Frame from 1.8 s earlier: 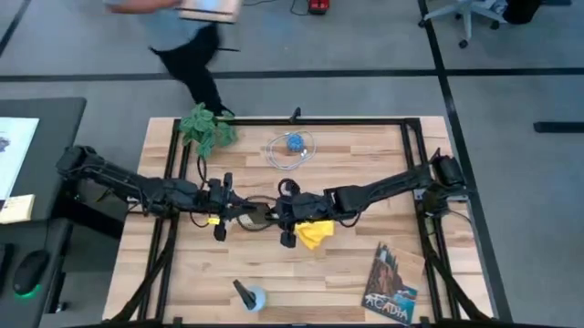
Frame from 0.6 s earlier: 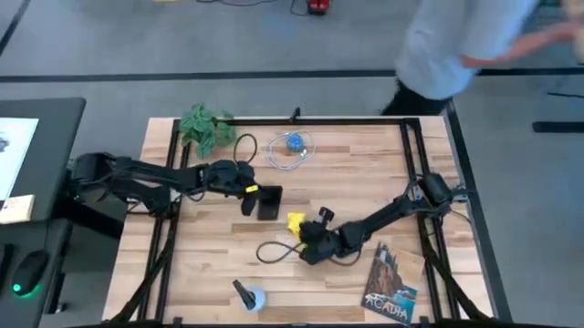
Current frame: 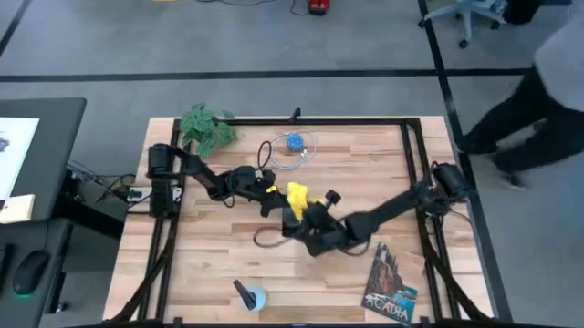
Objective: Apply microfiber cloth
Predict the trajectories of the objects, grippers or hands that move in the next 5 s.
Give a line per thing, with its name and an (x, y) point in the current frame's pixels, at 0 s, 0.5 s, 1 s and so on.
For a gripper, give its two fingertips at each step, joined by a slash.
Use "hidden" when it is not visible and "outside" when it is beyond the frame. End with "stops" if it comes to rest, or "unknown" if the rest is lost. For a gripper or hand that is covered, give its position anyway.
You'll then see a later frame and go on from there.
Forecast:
yellow microfiber cloth: (300, 202) (297, 210) (296, 216) (294, 221) (303, 219) (322, 212) (322, 233) (321, 242) (320, 248) (316, 240) (302, 221)
right gripper: (295, 204)/(298, 201) (291, 210)/(295, 208) (289, 214)/(293, 212) (286, 217)/(291, 215) (295, 216)/(299, 214) (315, 212)/(320, 211) (315, 231)/(323, 230) (312, 236)/(320, 235) (309, 239)/(316, 237) (308, 233)/(313, 230) (299, 220)/(303, 218)

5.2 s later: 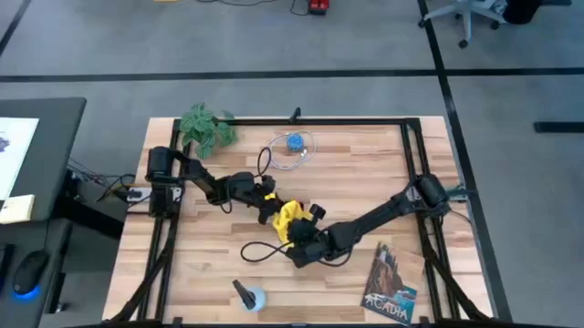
black smartphone: (292, 223) (292, 223) (292, 224) (292, 225) (292, 226) (293, 224) (293, 223) (291, 227) (287, 232) (283, 237) (282, 239)
yellow microfiber cloth: (292, 221) (288, 228) (296, 216) (301, 212) (296, 231) (293, 231) (300, 234) (312, 239) (320, 244) (327, 249) (330, 251)
left gripper: (293, 211)/(291, 215) (293, 211)/(291, 215) (293, 212)/(291, 216) (293, 213)/(291, 217) (294, 213)/(292, 217) (294, 212)/(292, 216) (294, 211)/(292, 215) (291, 214)/(289, 218) (287, 220)/(285, 223) (284, 225)/(281, 228) (285, 226)/(282, 230)
right gripper: (289, 220)/(293, 217) (286, 225)/(289, 222) (292, 217)/(295, 214) (295, 215)/(299, 212) (290, 232)/(294, 230) (288, 232)/(292, 230) (295, 235)/(299, 232) (303, 237)/(305, 231) (305, 237)/(305, 226) (308, 237)/(305, 222) (296, 231)/(294, 222)

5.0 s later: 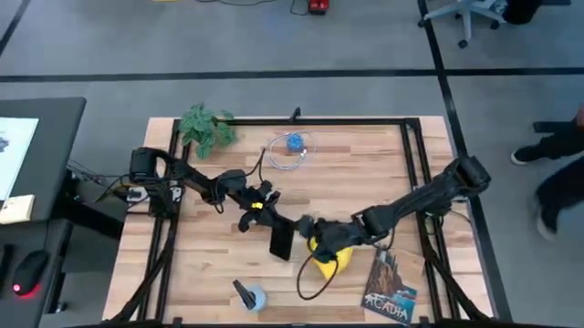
black smartphone: (282, 239) (283, 240) (293, 231) (289, 212) (286, 197) (286, 197) (286, 196) (286, 195) (286, 195) (285, 198) (287, 203)
yellow microfiber cloth: (330, 251) (330, 251) (330, 251) (330, 251) (330, 251) (330, 251) (330, 251) (330, 251) (329, 250) (327, 248) (320, 242)
left gripper: (285, 226)/(282, 230) (286, 228)/(283, 231) (292, 202)/(286, 213) (293, 194)/(289, 209) (293, 188)/(291, 206) (291, 190)/(290, 204) (288, 194)/(287, 200) (286, 193)/(285, 200) (283, 196)/(282, 201) (280, 201)/(279, 205) (282, 207)/(280, 212)
right gripper: (296, 231)/(294, 222) (287, 234)/(287, 229) (296, 232)/(297, 227) (289, 214)/(289, 208) (284, 199)/(284, 194) (283, 201)/(283, 194) (282, 203)/(282, 191) (284, 204)/(284, 188) (301, 225)/(302, 208) (320, 251)/(323, 238) (314, 243)/(317, 238)

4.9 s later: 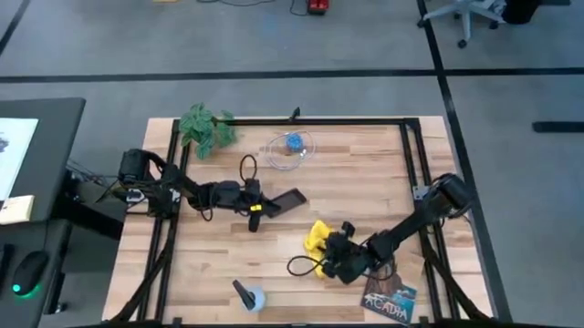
black smartphone: (286, 202) (291, 208) (295, 210) (296, 210) (297, 203) (297, 199) (296, 199) (296, 200) (296, 198) (291, 206) (286, 215)
yellow microfiber cloth: (324, 247) (304, 223) (293, 214) (297, 217) (296, 227) (295, 227) (292, 224) (287, 226) (293, 220) (304, 200) (301, 194)
left gripper: (281, 206)/(279, 210) (286, 212)/(284, 217) (289, 214)/(287, 218) (289, 215)/(287, 219) (290, 209)/(289, 214) (291, 206)/(290, 210) (290, 206)/(289, 211) (289, 207)/(288, 211) (289, 206)/(288, 210) (288, 211)/(286, 216) (285, 218)/(284, 222)
right gripper: (318, 247)/(320, 242) (302, 226)/(305, 222) (292, 217)/(295, 212) (295, 221)/(298, 217) (294, 230)/(297, 226) (293, 230)/(296, 225) (290, 227)/(292, 222) (284, 228)/(287, 223) (290, 222)/(293, 218) (301, 203)/(305, 197) (297, 199)/(301, 193)

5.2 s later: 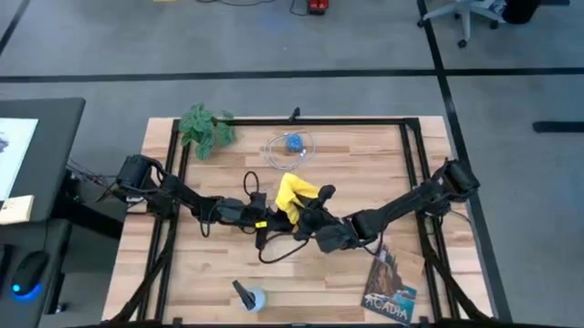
black smartphone: (284, 217) (290, 210) (289, 210) (288, 213) (284, 212) (277, 207) (270, 202) (267, 206) (268, 213) (267, 219) (264, 218)
yellow microfiber cloth: (297, 196) (317, 182) (301, 200) (305, 203) (316, 206) (325, 214) (333, 223) (350, 234) (361, 238) stops
left gripper: (285, 220)/(283, 224) (288, 216)/(287, 220) (288, 216)/(286, 220) (287, 218)/(286, 222) (284, 216)/(282, 221) (278, 212)/(276, 217) (272, 208)/(270, 213) (267, 212)/(265, 217) (267, 219)/(265, 224) (266, 224)/(264, 229) (266, 224)/(264, 228)
right gripper: (292, 201)/(297, 195) (312, 187)/(317, 180) (300, 203)/(304, 197) (302, 206)/(305, 199) (312, 207)/(315, 201) (321, 214)/(324, 208) (330, 221)/(332, 216) (341, 227)/(341, 215) (326, 225)/(327, 207) (289, 231)/(290, 210) (272, 230)/(272, 209)

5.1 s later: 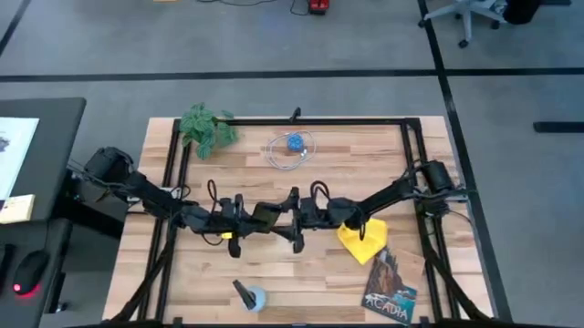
black smartphone: (264, 218) (264, 220) (267, 227) (270, 234) (274, 241) (276, 237) stops
left gripper: (266, 223)/(264, 228) (266, 225)/(264, 230) (262, 221)/(261, 228) (258, 218)/(259, 227) (255, 214)/(256, 225) (254, 214)/(256, 225) (253, 211)/(256, 222) (253, 203)/(254, 214) (248, 197)/(247, 206) (239, 192)/(238, 197) (234, 186)/(233, 189)
right gripper: (269, 229)/(269, 209) (259, 216)/(259, 210) (262, 222)/(262, 217) (265, 227)/(266, 223) (268, 233)/(269, 229) (271, 230)/(270, 220) (285, 221)/(285, 208) (319, 205)/(320, 192) (340, 196)/(341, 184) (353, 193)/(352, 183) (359, 187)/(358, 179)

